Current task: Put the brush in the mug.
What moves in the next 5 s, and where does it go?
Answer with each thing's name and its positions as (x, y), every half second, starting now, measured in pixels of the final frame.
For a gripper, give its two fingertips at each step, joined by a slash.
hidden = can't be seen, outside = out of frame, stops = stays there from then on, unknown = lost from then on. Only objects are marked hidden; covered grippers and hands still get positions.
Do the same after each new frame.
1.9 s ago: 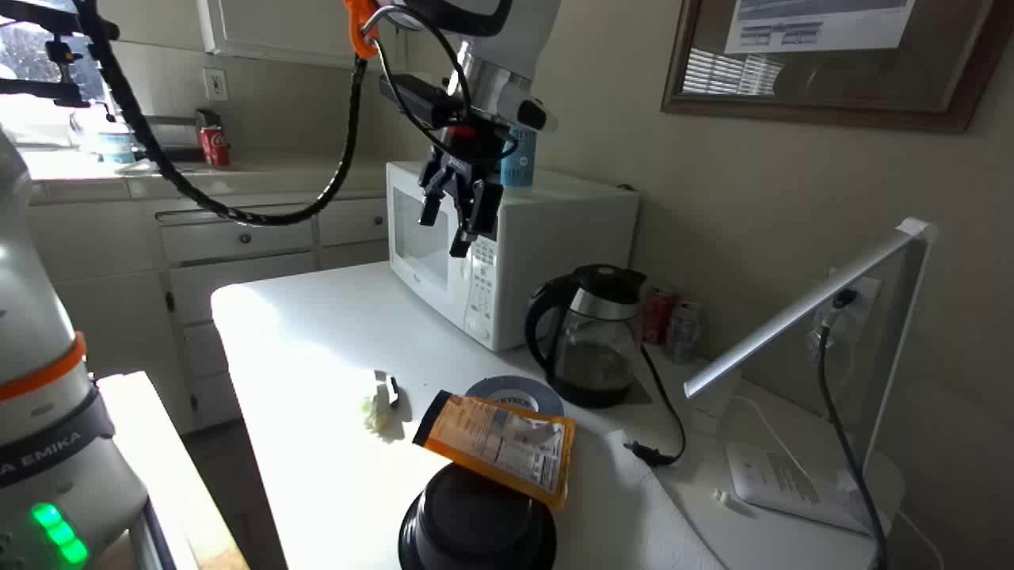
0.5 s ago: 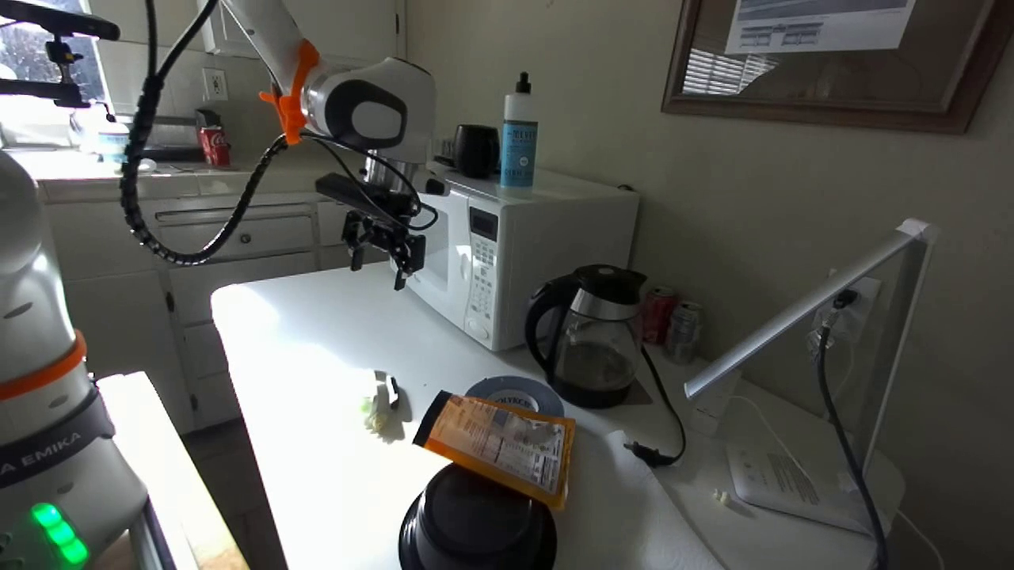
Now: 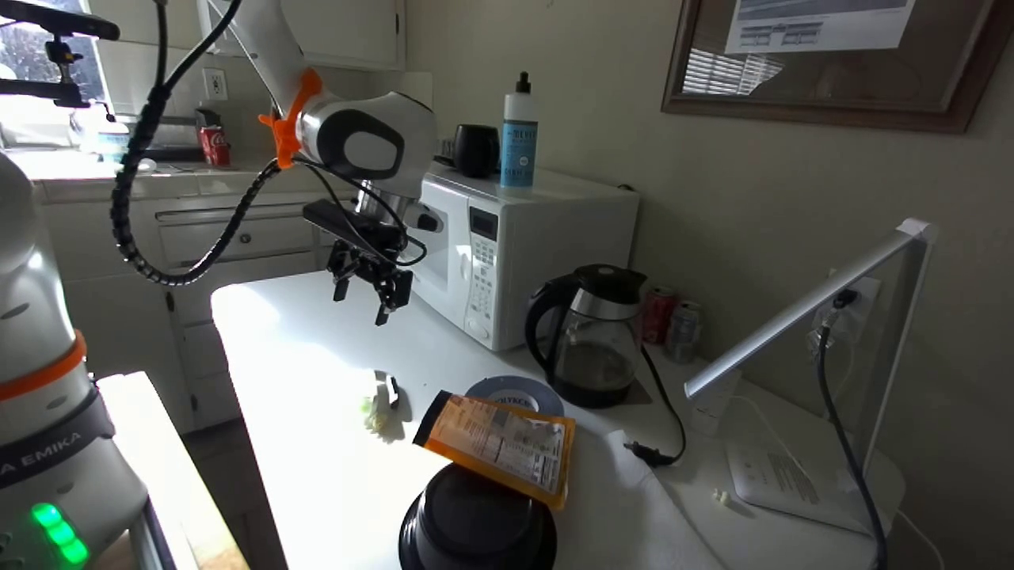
small white and green scrub brush: (380, 402) (380, 402) (380, 402) (374, 401) (374, 399) (386, 374) (428, 343) (461, 330) (512, 308) (615, 215) (666, 93)
gripper: (380, 323)/(340, 301) (394, 344)/(347, 334) (435, 346)/(385, 351) (404, 376)/(353, 379) (399, 396)/(354, 394) (408, 386)/(375, 382) (465, 351)/(433, 348) (487, 340)/(455, 336) (547, 325)/(515, 322) (671, 215)/(633, 224) (705, 46)/(668, 74)

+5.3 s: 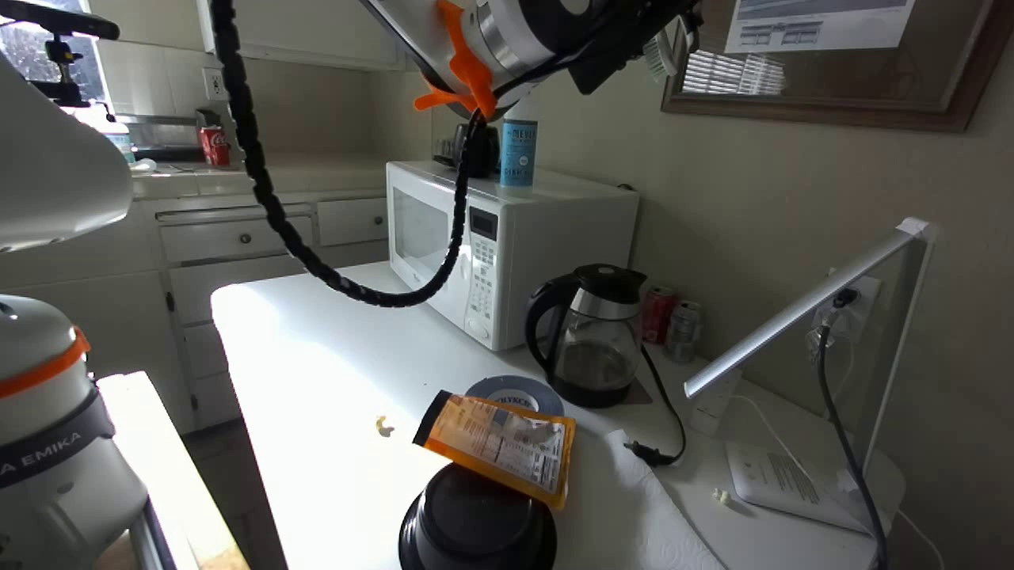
small white and green scrub brush: (659, 51) hidden hidden hidden hidden hidden hidden hidden hidden hidden (425, 14)
gripper: (693, 24)/(658, 55) outside outside outside outside outside outside outside outside outside (422, 29)/(412, 0)

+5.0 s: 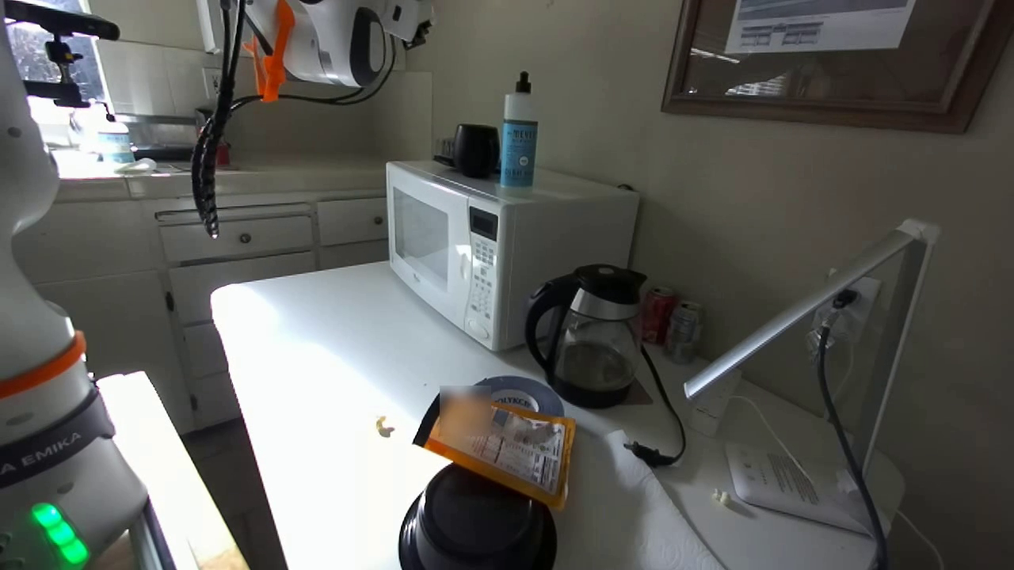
small white and green scrub brush: (425, 14) (452, 66) (459, 74) (451, 79) (442, 83) (450, 78) (458, 79) (463, 91) (467, 100) (467, 104) hidden
gripper: (422, 29)/(412, 0) (453, 85)/(449, 57) (459, 98)/(455, 72) (473, 101)/(464, 80) (461, 98)/(448, 86) (469, 83)/(450, 80) (479, 84)/(461, 79) (483, 100)/(466, 93) (490, 107)/(474, 100) (488, 114)/(473, 106) (496, 119)/(481, 111)

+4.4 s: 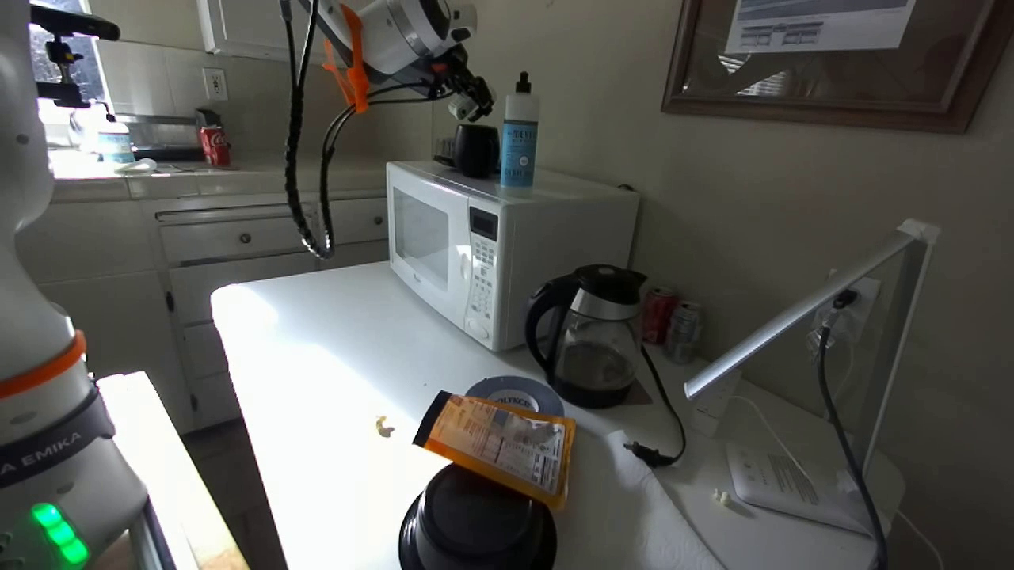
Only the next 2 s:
gripper: (488, 112)/(472, 105) (494, 118)/(479, 111) (499, 118)/(478, 107) (501, 102)/(480, 87) (477, 47)/(458, 27)

